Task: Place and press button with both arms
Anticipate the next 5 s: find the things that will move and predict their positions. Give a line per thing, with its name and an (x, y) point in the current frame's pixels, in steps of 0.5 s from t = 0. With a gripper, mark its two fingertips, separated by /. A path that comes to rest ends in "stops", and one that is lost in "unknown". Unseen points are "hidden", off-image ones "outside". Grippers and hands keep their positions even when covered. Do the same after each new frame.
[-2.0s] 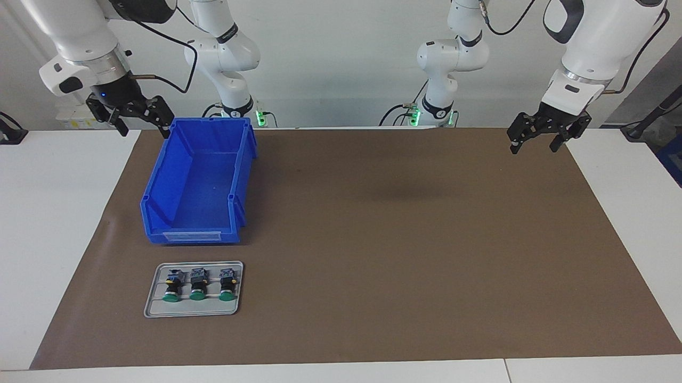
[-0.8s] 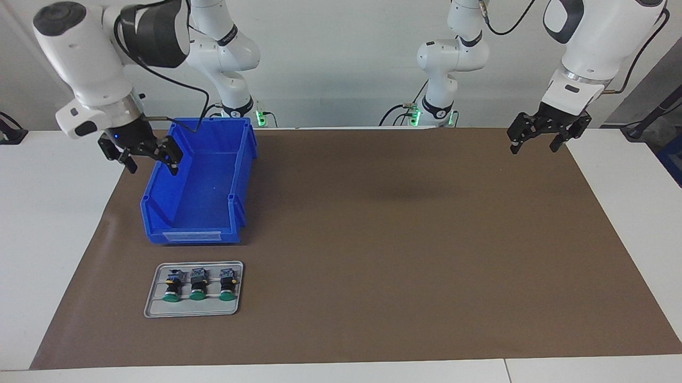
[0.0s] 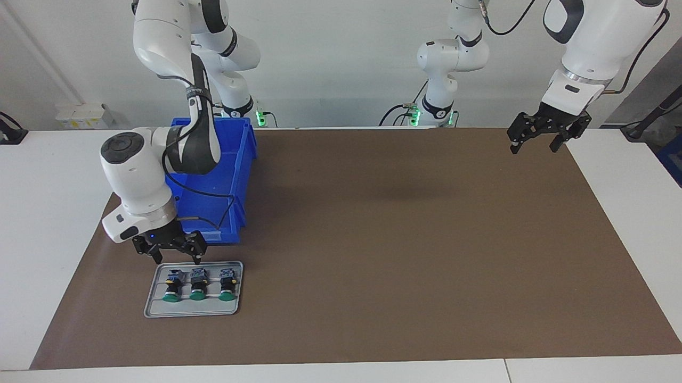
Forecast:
green-capped push button: (198, 284) (198, 284) (198, 284) (196, 284) (189, 282) (192, 267) (266, 227) (324, 206) (354, 210) (374, 214) (374, 217)
robot's left gripper: (517, 150)/(554, 148) (517, 150)/(554, 148) (517, 150)/(554, 148) (517, 150)/(554, 148) (517, 150)/(554, 148) (517, 150)/(554, 148) (517, 150)/(554, 148) (515, 150)/(552, 148) (514, 150)/(551, 148) (512, 151)/(549, 149) (496, 164)/(533, 163)
robot's right gripper: (165, 267)/(200, 268) (181, 278)/(212, 278) (185, 281)/(213, 280) (193, 284)/(207, 283) (184, 277)/(198, 278) (195, 247)/(205, 256) (277, 219)/(281, 231) (332, 200)/(335, 211) (369, 204)/(371, 214) (378, 214)/(381, 223) (374, 218)/(377, 228)

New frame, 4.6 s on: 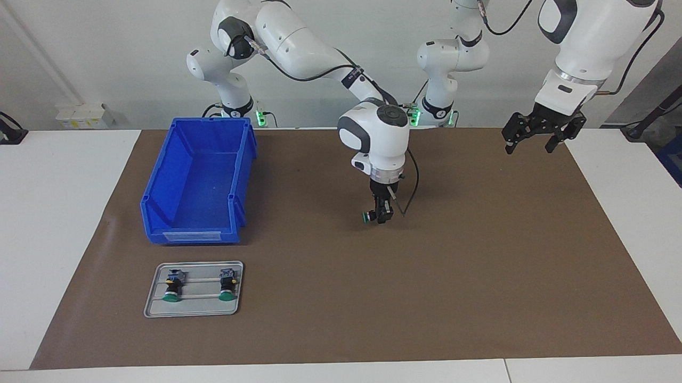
robot's left gripper: (511, 153)/(548, 151) (491, 167)/(528, 168) (473, 170)/(510, 172) (439, 173)/(475, 182) (397, 183)/(425, 201) (362, 186)/(383, 207) (354, 198)/(371, 220) (356, 203)/(368, 226) (356, 207)/(366, 230) stops
robot's right gripper: (377, 215)/(380, 225) (374, 216)/(378, 229) (360, 211)/(371, 232) (293, 202)/(309, 223) (215, 193)/(237, 211) (159, 166)/(191, 175) (140, 145)/(178, 149) (145, 142)/(183, 145) (138, 135)/(178, 138) stops

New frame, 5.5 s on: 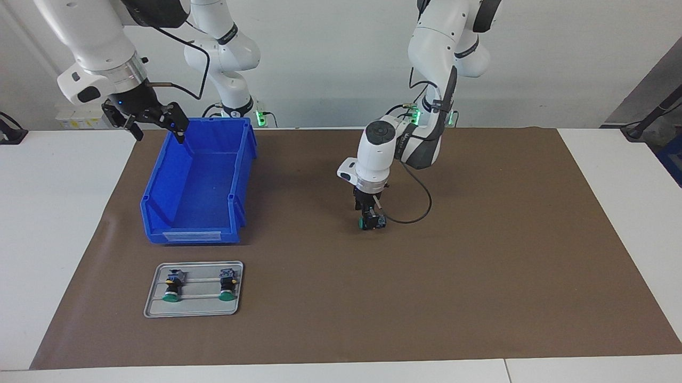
green-capped push button: (372, 222) (372, 222) (372, 220) (372, 217) (374, 217) (385, 221) (395, 217) (405, 212) (409, 209) (398, 207) (382, 207)
robot's left gripper: (358, 210)/(365, 229) (357, 210)/(364, 229) (357, 210)/(363, 227) (358, 214)/(362, 223) (360, 214)/(364, 223) (370, 220)/(376, 230) (389, 213)/(396, 224) (406, 207)/(411, 219) (399, 202)/(405, 213) (384, 198)/(389, 209) (366, 197)/(371, 208)

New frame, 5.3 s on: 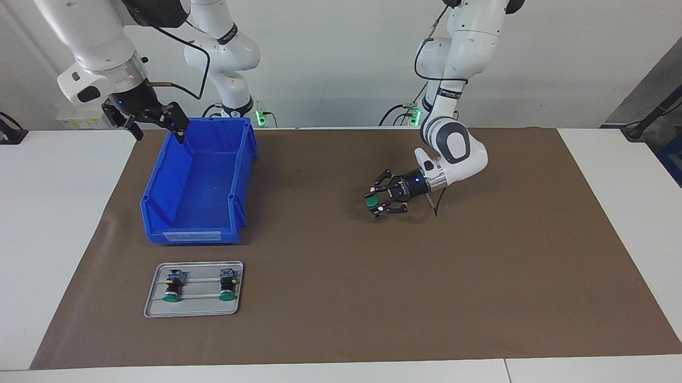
robot's left gripper: (365, 199)/(370, 210) (363, 197)/(368, 208) (362, 196)/(367, 207) (363, 196)/(368, 207) (365, 195)/(370, 208) (369, 197)/(376, 211) (370, 198)/(377, 213) (372, 204)/(380, 220) (366, 206)/(378, 221) (357, 205)/(373, 216) (361, 206)/(378, 216)

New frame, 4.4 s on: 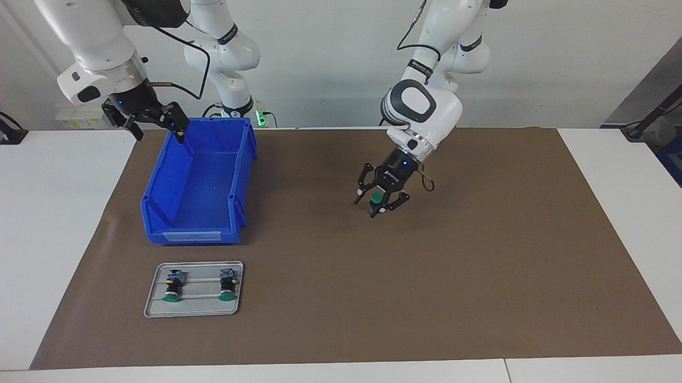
robot's left gripper: (357, 205)/(372, 218) (361, 205)/(378, 216) (369, 209)/(386, 220) (368, 210)/(387, 221) (381, 210)/(413, 227) (412, 219)/(447, 238) (446, 212)/(477, 235) (453, 191)/(474, 217) (449, 171)/(475, 195) (425, 171)/(458, 178) (385, 162)/(417, 165)

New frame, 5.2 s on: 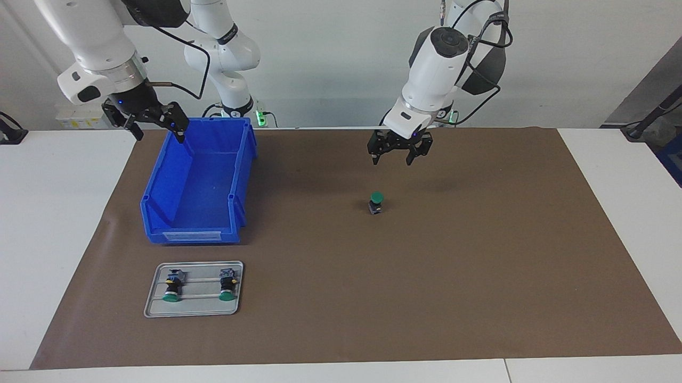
robot's left gripper: (376, 162)/(407, 163) (380, 173)/(401, 172) (368, 183)/(384, 182) (372, 191)/(381, 191) (377, 196)/(380, 196) (377, 199)/(379, 198) (376, 200)/(379, 200) (376, 200)/(382, 200) (393, 197)/(404, 196) (457, 193)/(487, 191) (486, 157)/(522, 153)
robot's right gripper: (142, 137)/(181, 140) (142, 137)/(181, 140) (142, 137)/(181, 140) (142, 137)/(181, 140) (142, 137)/(181, 140) (142, 137)/(181, 140) (142, 137)/(181, 140) (142, 137)/(181, 140) (142, 137)/(181, 140) (168, 144)/(207, 145) (269, 167)/(304, 167)

